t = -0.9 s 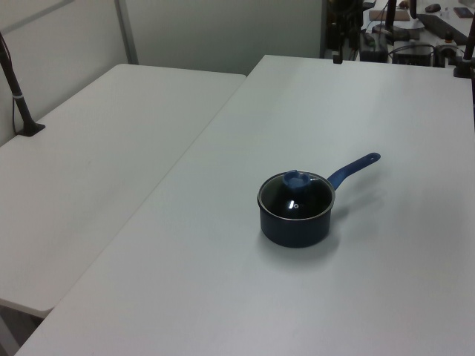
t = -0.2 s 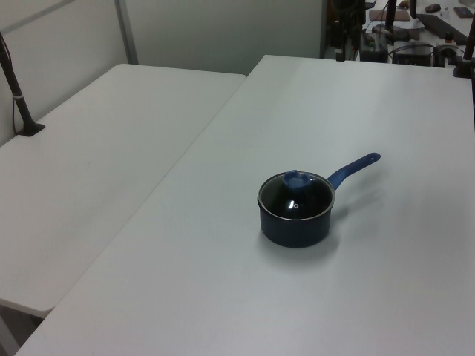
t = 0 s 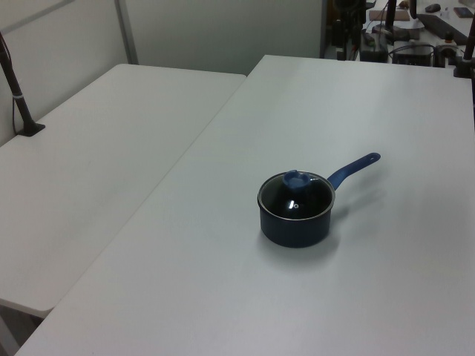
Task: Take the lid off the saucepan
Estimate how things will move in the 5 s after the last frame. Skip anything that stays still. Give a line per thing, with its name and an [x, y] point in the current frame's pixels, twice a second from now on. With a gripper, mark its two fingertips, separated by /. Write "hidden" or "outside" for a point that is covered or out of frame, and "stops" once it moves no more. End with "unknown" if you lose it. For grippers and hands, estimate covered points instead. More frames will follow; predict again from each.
glass lid with blue knob: [296, 195] [296, 195] [296, 195] [296, 195] [296, 195] [296, 195] [296, 195] [299, 193] [295, 179] [298, 140] [315, 115]
gripper: [356, 47]/[342, 61] [355, 48]/[341, 62] [351, 50]/[338, 64] [334, 78]/[322, 92] [302, 144]/[290, 164] [302, 163]/[292, 186] [301, 170]/[293, 192] [301, 176]/[295, 192] [298, 161]/[292, 176] [303, 121]/[294, 132] [321, 100]/[311, 108]

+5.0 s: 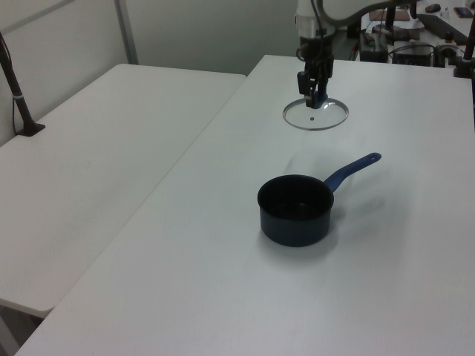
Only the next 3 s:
glass lid with blue knob: [315, 113] [304, 144] [301, 156] stops
gripper: [321, 99]/[311, 108] [309, 132]/[299, 141] [307, 144]/[297, 152] [308, 143]/[296, 153] [310, 121]/[293, 134] [345, 68]/[328, 80] [356, 60]/[341, 74]

